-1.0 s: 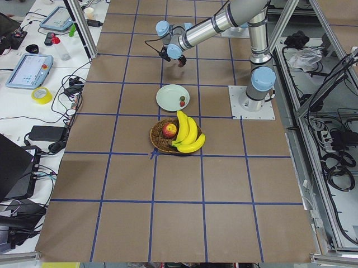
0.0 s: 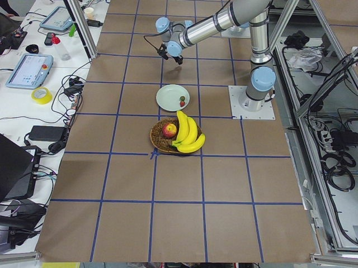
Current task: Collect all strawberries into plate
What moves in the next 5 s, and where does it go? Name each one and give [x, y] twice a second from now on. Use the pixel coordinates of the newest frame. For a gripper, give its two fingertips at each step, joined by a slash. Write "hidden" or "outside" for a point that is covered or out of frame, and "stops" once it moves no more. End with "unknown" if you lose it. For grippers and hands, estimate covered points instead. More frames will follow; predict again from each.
red strawberry: [180, 63] [178, 65] [180, 69] [183, 73] [181, 77] [175, 81] [171, 86] [170, 92] [171, 91] stops
robot's left gripper: [180, 65]/[178, 63] [176, 67]/[175, 64] [178, 71]/[178, 68] [180, 75]/[182, 72] [179, 79]/[181, 75] [174, 81]/[176, 78] [167, 89]/[169, 86] [165, 91]/[170, 86] [162, 83]/[169, 74] [160, 64]/[162, 54] [162, 50]/[162, 40]

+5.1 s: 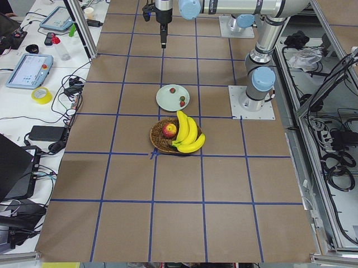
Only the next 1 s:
robot's left gripper: [163, 49]/[163, 39] [171, 46]/[171, 36] [174, 46]/[174, 35]

